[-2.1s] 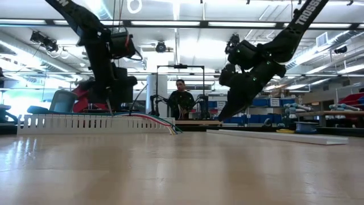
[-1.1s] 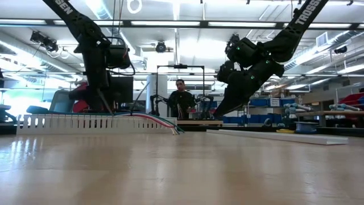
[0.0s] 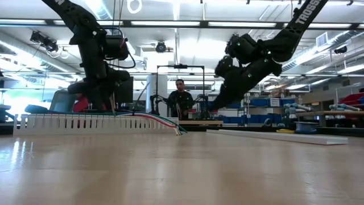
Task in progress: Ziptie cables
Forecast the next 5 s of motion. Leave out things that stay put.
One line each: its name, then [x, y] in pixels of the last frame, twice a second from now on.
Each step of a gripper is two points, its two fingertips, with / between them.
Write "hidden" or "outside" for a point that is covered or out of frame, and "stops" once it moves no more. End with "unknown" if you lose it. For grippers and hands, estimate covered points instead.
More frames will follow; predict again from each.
bundle of colored cables: [119, 117] [119, 117] [119, 117] [119, 117] [119, 117] [119, 117] [119, 117] [120, 117] [121, 116] [122, 116] [126, 112]
robot's left gripper: [102, 112]/[109, 110] [102, 112]/[108, 110] [105, 111]/[111, 110] [110, 110]/[116, 108] [112, 109]/[117, 108] [113, 109]/[118, 108] [114, 108]/[120, 107] stops
robot's right gripper: [207, 108]/[207, 108] [186, 83]/[186, 84] [187, 94]/[190, 98] [185, 88]/[188, 93] [169, 102]/[173, 102] [158, 115]/[162, 112] [164, 118]/[172, 112] [166, 125]/[174, 122] [164, 131]/[172, 130] [175, 130]/[175, 129] [179, 107]/[179, 107]

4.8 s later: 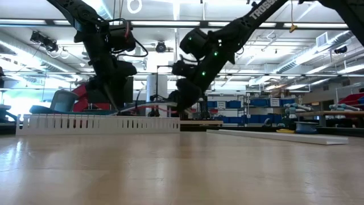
white slotted cable duct: [97, 125] [94, 125] [92, 125] [92, 125] [92, 125] [86, 125] [85, 125] [78, 125] [81, 125] [75, 126] [68, 126]
bundle of colored cables: [122, 112] [130, 113] [132, 112] [132, 113] [135, 117] [135, 117] [137, 117] [133, 117] [133, 116] [130, 117] [126, 119]
black zip tie: [111, 100] [109, 101] [113, 101] [115, 101] [108, 98] [80, 98] [105, 101] [59, 94] [59, 87] [86, 60] [89, 62]
black zip tie: [137, 101] [142, 99] [139, 99] [139, 102] [140, 105] [140, 104] [142, 101] [138, 106] [135, 106] [136, 101] [130, 105]
robot's left gripper: [117, 107]/[122, 106] [117, 107]/[122, 106] [122, 106]/[127, 104] [125, 104]/[131, 102] [122, 123]/[127, 124] [118, 129]/[122, 129] [124, 129]/[126, 130] [120, 132]/[120, 132] [118, 132]/[118, 132] [116, 118]/[116, 118] [116, 117]/[116, 117]
robot's right gripper: [175, 111]/[175, 111] [181, 104]/[182, 104] [176, 100]/[177, 99] [169, 95]/[170, 93] [169, 96]/[171, 93] [178, 106]/[179, 105] [163, 118]/[163, 117] [171, 117]/[171, 117] [180, 116]/[180, 116] [186, 131]/[186, 131] [172, 111]/[172, 111]

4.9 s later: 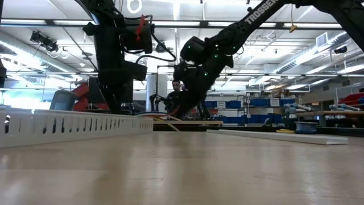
white slotted cable duct: [68, 126] [67, 126] [65, 126] [65, 126] [65, 126] [65, 126] [67, 126] [77, 125] [83, 124] [83, 122] [85, 121]
black zip tie: [88, 61] [92, 62] [95, 63] [98, 65] [98, 64] [99, 65] [100, 70] [90, 70] [89, 70] [99, 70] [106, 83]
black zip tie: [130, 105] [130, 105] [129, 105] [129, 105] [130, 105] [129, 105] [130, 104] [138, 98] [144, 94] stops
robot's left gripper: [116, 117]/[116, 117] [113, 117]/[113, 117] [119, 92]/[119, 92] [120, 98]/[120, 98] [115, 101]/[121, 102] [114, 114]/[122, 116] [119, 122]/[119, 122] [133, 122]/[133, 123] [137, 123]/[137, 124] [138, 125]/[138, 125] [139, 125]/[139, 126]
robot's right gripper: [177, 115]/[177, 115] [165, 101]/[165, 101] [169, 105]/[169, 105] [181, 115]/[181, 115] [185, 118]/[185, 118] [184, 118]/[184, 118] [187, 120]/[187, 120] [163, 111]/[163, 111] [161, 124]/[161, 124] [172, 120]/[172, 120] [175, 113]/[175, 113]

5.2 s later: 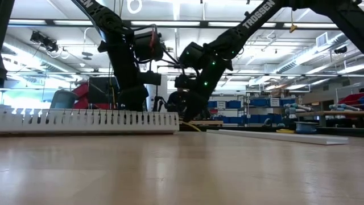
black zip tie: [106, 96] [107, 87] stops
black zip tie: [143, 94] [146, 87] [146, 85] stops
robot's left gripper: [139, 125]/[139, 125] [137, 123]/[137, 123] [138, 112]/[140, 114] [126, 87]/[129, 88] [95, 99]/[98, 99] [82, 95]/[83, 95] [87, 88]/[88, 87] [90, 86]/[91, 85] stops
robot's right gripper: [182, 122]/[182, 122] [193, 116]/[193, 116] [193, 117]/[193, 117] [203, 111]/[203, 111] [208, 112]/[208, 112] [163, 99]/[163, 99] [158, 111]/[157, 111] [159, 118]/[157, 117] [156, 111]/[155, 111] [158, 113]/[157, 113] [158, 121]/[157, 120]

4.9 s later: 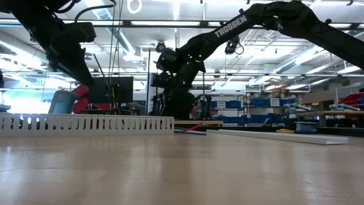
white slotted cable duct: [85, 125] [87, 123] [96, 121] [114, 123] [139, 121] [141, 122] [137, 123] [134, 125] [133, 125] [137, 125] [141, 124]
bundle of colored cables: [136, 125] [138, 123] [147, 122] [155, 124] [172, 122] [180, 124] [176, 124] [174, 125] [169, 125] [161, 125] [163, 125]
black zip tie: [107, 86] [110, 89] [120, 89] [127, 85] [144, 86] [152, 76] [153, 73] [152, 71] [147, 71] [136, 72] [139, 72]
black zip tie: [148, 83] [149, 83] [157, 84] [165, 82] [183, 79] [192, 77] [190, 77] [188, 75] [178, 73] [159, 69] [162, 69]
long white duct cover: [283, 137] [283, 137] [283, 137] [285, 137] [278, 138] [294, 138] stops
robot's left gripper: [91, 85]/[93, 84] [86, 97]/[88, 97] [96, 98]/[97, 98] [103, 95]/[104, 95] [113, 94]/[114, 93] [130, 108]/[130, 107] [109, 119]/[108, 119] [103, 127]/[102, 128] [89, 130]/[89, 130] [76, 128]/[75, 129] [84, 128]/[84, 129]
robot's right gripper: [158, 121]/[157, 120] [158, 119]/[157, 119] [175, 124]/[175, 124] [180, 122]/[180, 122] [200, 117]/[200, 117] [209, 123]/[209, 123] [206, 121]/[206, 121] [205, 121]/[205, 121] [205, 120]/[205, 120] [207, 122]/[207, 122] [209, 122]/[209, 122]

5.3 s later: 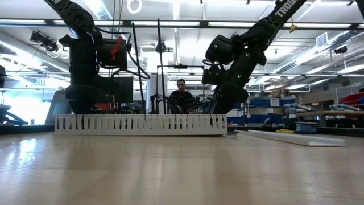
white slotted cable duct: [141, 125] [140, 118] [140, 116] [141, 119] [141, 124] stops
black zip tie: [139, 72] [144, 67] [146, 65] [146, 73] [145, 78] [144, 73] stops
black zip tie: [162, 69] [166, 67] [167, 64] [162, 73] [159, 78] [161, 73] stops
robot's left gripper: [85, 128]/[85, 129] [91, 115]/[92, 115] [94, 107]/[96, 106] [95, 106]/[100, 106] [97, 109]/[104, 108] [105, 105]/[112, 104] [107, 100]/[112, 101] [107, 101]/[107, 101] stops
robot's right gripper: [209, 122]/[209, 122] [208, 122]/[208, 122] [208, 122]/[208, 122] [208, 122]/[208, 122] [208, 123]/[208, 123] [210, 124]/[209, 124] [218, 98]/[218, 98] [237, 106]/[237, 106] [215, 97]/[215, 97] [213, 104]/[213, 104] [213, 104]/[213, 104]

